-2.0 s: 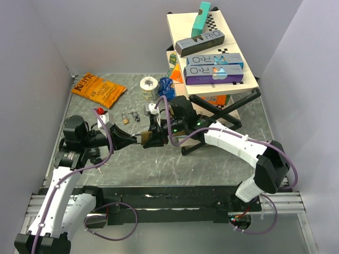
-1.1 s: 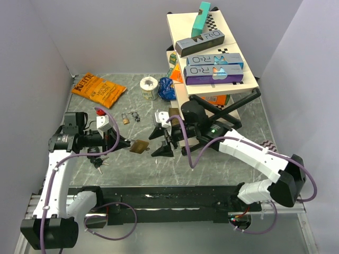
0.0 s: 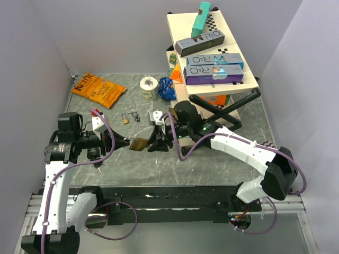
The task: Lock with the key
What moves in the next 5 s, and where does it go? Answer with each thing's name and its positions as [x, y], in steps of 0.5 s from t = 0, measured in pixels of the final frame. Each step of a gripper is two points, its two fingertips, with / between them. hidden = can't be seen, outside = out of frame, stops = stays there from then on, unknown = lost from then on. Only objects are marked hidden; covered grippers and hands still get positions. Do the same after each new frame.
large brass padlock: [137, 144] [137, 144] [137, 142] [130, 133] [119, 118] [112, 112] [112, 116] [112, 118] [112, 123] [115, 129] [117, 132]
small silver key: [148, 147] [148, 146] [148, 145] [155, 149] hidden hidden hidden hidden hidden hidden hidden
robot's left gripper: [129, 141]/[129, 142] [129, 141]/[129, 142] [129, 139]/[129, 139] [124, 132]/[124, 132] [114, 115]/[114, 115] [106, 111]/[106, 111] [106, 116]/[106, 116] [106, 117]/[106, 117] [107, 121]/[107, 121] [110, 126]/[110, 126] [114, 129]/[114, 130]
robot's right gripper: [148, 151]/[147, 144] [147, 147]/[147, 147] [149, 145]/[149, 145] [157, 149]/[157, 149] [148, 148]/[148, 148] [137, 142]/[137, 142] [143, 137]/[143, 137] [143, 132]/[143, 132] [139, 136]/[145, 124] [125, 137]/[129, 119] [118, 141]/[120, 121]

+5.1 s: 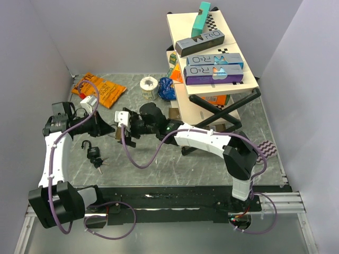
large brass padlock: [117, 132] [119, 134] [120, 135] [124, 140] [129, 144] [130, 144] [129, 142] [129, 140] [129, 138] stops
robot's left gripper: [114, 129]/[114, 129] [115, 129]/[115, 129] [108, 122]/[117, 124] [81, 101]/[96, 96] [81, 107]/[97, 101] [83, 113]/[98, 108] [84, 117]/[99, 112] [84, 118]/[100, 112] [85, 120]/[100, 114] [83, 120]/[98, 116] [75, 136]/[91, 135]
robot's right gripper: [118, 142]/[119, 122] [118, 141]/[120, 125] [121, 142]/[124, 128] [119, 147]/[128, 138] [123, 146]/[135, 141] [125, 144]/[137, 141] [124, 142]/[136, 139] [123, 140]/[136, 137] [120, 135]/[135, 133] [116, 134]/[132, 129] [115, 133]/[127, 121]

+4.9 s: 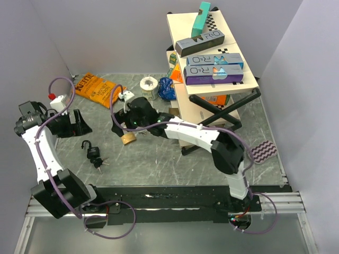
black padlock: [92, 150] [92, 150] [92, 150] [92, 150] [92, 150] [91, 146] [93, 121] [99, 117] [103, 121] [104, 121] [110, 127]
bunch of black-headed keys: [98, 163] [98, 163] [98, 163] [98, 163] [96, 162] [96, 159] [96, 133] [104, 130] [109, 134] hidden hidden
robot's left gripper: [76, 131]/[91, 130] [76, 150]/[93, 149] [78, 152]/[95, 151] [82, 153]/[99, 151] [86, 150]/[99, 150] [89, 146]/[98, 144] [89, 120]/[98, 116] [95, 113]/[101, 108] [99, 118]/[104, 112] [99, 116]/[103, 110] [98, 121]/[107, 110]
robot's right gripper: [112, 130]/[126, 120] [120, 134]/[130, 119] [124, 140]/[132, 124] [129, 141]/[137, 127] [131, 139]/[140, 125] [130, 140]/[139, 128] [114, 128]/[126, 117] [100, 125]/[112, 115] [96, 123]/[107, 116] [98, 123]/[104, 119] [105, 128]/[110, 124]

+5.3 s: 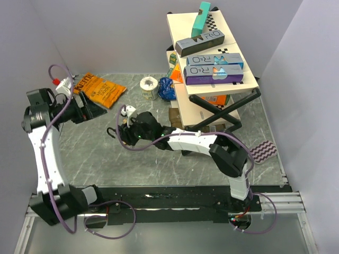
black padlock: [117, 132] [118, 135] [119, 137] [122, 138] [123, 139] [123, 139] [124, 140] [125, 141] [126, 143] stops
bunch of black-headed keys: hidden hidden [137, 146] [139, 144] [140, 142] [139, 142] [140, 142] [141, 143] [145, 146] stops
robot's left gripper: [94, 114]/[106, 111] [101, 134]/[109, 141] [109, 139]/[113, 145] [113, 142]/[114, 143] [114, 143]/[114, 144] [114, 142]/[114, 143] [116, 143]/[116, 143] [117, 143]/[117, 143] [118, 145]/[119, 145] [121, 145]/[121, 146] [125, 143]/[125, 143]
robot's right gripper: [119, 138]/[123, 134] [119, 139]/[122, 133] [123, 143]/[124, 137] [125, 144]/[125, 138] [128, 147]/[129, 129] [131, 150]/[131, 131] [129, 151]/[129, 132] [128, 146]/[127, 136] [129, 148]/[129, 142] stops

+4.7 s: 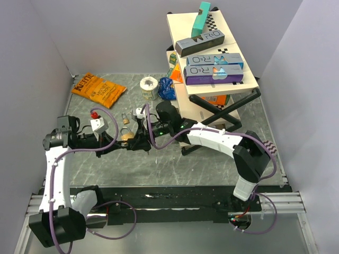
black padlock: [128, 144] [129, 143] [132, 145] [129, 141] [131, 138] [133, 133] [133, 130] [132, 131] [132, 133] [134, 131] [135, 129]
bunch of black-headed keys: [147, 148] [145, 148] [147, 151] [151, 148] [150, 143] [149, 136] [148, 135] [147, 138] hidden [151, 138] [151, 136]
robot's left gripper: [122, 145]/[122, 145] [125, 142]/[126, 143] [131, 143]/[131, 144] [132, 143]/[132, 143] [124, 139]/[124, 140] [124, 132]/[124, 133] [124, 130]/[125, 130] [124, 130]/[124, 131] [126, 134]/[126, 134] [131, 132]/[131, 132] [134, 128]/[134, 128]
robot's right gripper: [131, 149]/[130, 144] [131, 148]/[131, 142] [132, 150]/[132, 145] [124, 148]/[124, 142] [133, 150]/[131, 130] [133, 147]/[131, 127] [131, 142]/[129, 128] [130, 139]/[129, 132] [130, 144]/[129, 138] [132, 141]/[130, 136] [133, 138]/[131, 133]

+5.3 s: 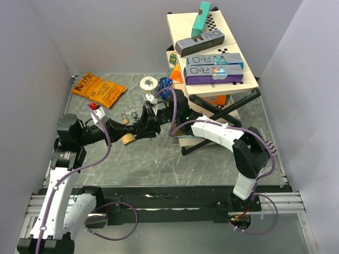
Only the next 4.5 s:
black padlock: [135, 129] [129, 137] [126, 139] [127, 141] [129, 141] [129, 141] [124, 135] [119, 127] [115, 122] [112, 125]
bunch of black-headed keys: [150, 135] [144, 140] [143, 144] [144, 145] [143, 146] [142, 149] [150, 151] [151, 152] [149, 154] [150, 155]
robot's left gripper: [132, 129]/[132, 129] [123, 135]/[123, 135] [121, 137]/[121, 138] [121, 138]/[122, 139] [123, 139]/[123, 139] [123, 139]/[123, 139] [120, 137]/[120, 138] [114, 125]/[114, 126] [110, 121]/[111, 121] [107, 123]/[108, 123]
robot's right gripper: [133, 138]/[131, 133] [130, 151]/[128, 137] [136, 147]/[135, 139] [137, 143]/[137, 143] [139, 144]/[139, 144] [140, 143]/[140, 143] [146, 146]/[146, 146] [151, 152]/[151, 152] [139, 152]/[139, 152] [145, 155]/[145, 155]

